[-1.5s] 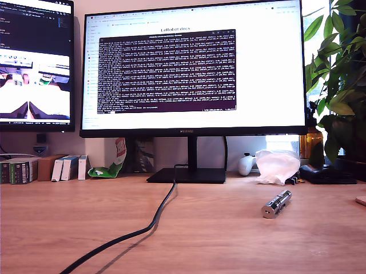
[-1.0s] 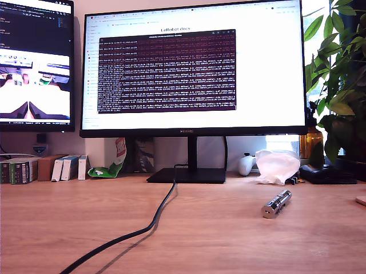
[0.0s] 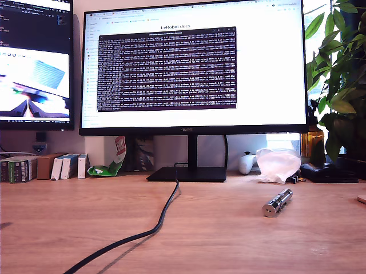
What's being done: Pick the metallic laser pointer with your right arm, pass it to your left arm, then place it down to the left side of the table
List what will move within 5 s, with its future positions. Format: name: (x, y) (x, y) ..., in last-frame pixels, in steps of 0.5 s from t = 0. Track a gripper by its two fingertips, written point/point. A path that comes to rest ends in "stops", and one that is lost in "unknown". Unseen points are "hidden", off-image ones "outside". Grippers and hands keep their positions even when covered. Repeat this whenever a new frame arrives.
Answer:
metallic laser pointer: (277, 203) (277, 203) (277, 203) (277, 203) (277, 203) (277, 203) (278, 204) (241, 182) (194, 154) (122, 39) (96, 19)
left gripper: outside outside outside (25, 73)/(21, 79) (24, 73)/(21, 79) (24, 73)/(21, 79) (23, 74)/(20, 80) (35, 65)/(30, 73) (50, 54)/(43, 64) (83, 22)/(79, 33) (104, 16)/(97, 31)
right gripper: outside outside outside (290, 159)/(294, 162) (275, 173)/(288, 182) (266, 189)/(288, 203) (267, 201)/(285, 213) (227, 175)/(238, 183) (176, 139)/(181, 144) (106, 21)/(110, 25) (81, 2)/(85, 6)

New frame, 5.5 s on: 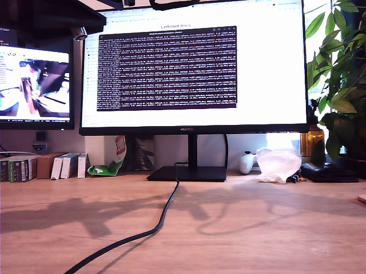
metallic laser pointer: (73, 15) (69, 24) (57, 51) (41, 73) (37, 90) (34, 114) (30, 155) (27, 159) (22, 182) (24, 192) (30, 197)
left gripper: (106, 19)/(102, 30) (99, 45)/(96, 51) (78, 84)/(74, 90) (52, 108)/(49, 111) (47, 127)/(43, 130) (40, 148)/(35, 152) (17, 191)/(11, 195) (11, 184)/(6, 187) outside (2, 196)/(0, 201) (8, 200)/(5, 206)
right gripper: (65, 2)/(69, 6) (67, 1)/(73, 5) (117, 54)/(122, 60) (206, 108)/(208, 112) (246, 88)/(249, 91) (273, 53)/(276, 55) outside outside outside outside outside

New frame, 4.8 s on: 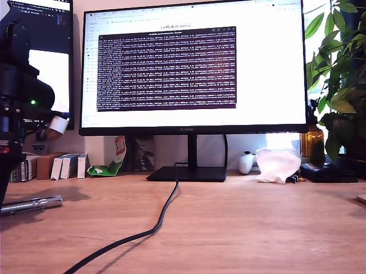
metallic laser pointer: (26, 205) (36, 183) (39, 169) (20, 187) (18, 194) (18, 194) (19, 197) (21, 207) stops
left gripper: (2, 207)/(0, 214) (16, 190)/(13, 195) (28, 176)/(24, 181) outside outside outside outside (17, 191)/(13, 194) (67, 148)/(63, 151) (81, 84)/(78, 88) (50, 38)/(46, 43)

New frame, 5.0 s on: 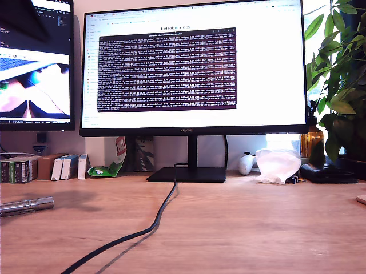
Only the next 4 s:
left gripper: (49, 37)/(44, 42) (17, 36)/(14, 41) outside outside outside outside outside outside outside

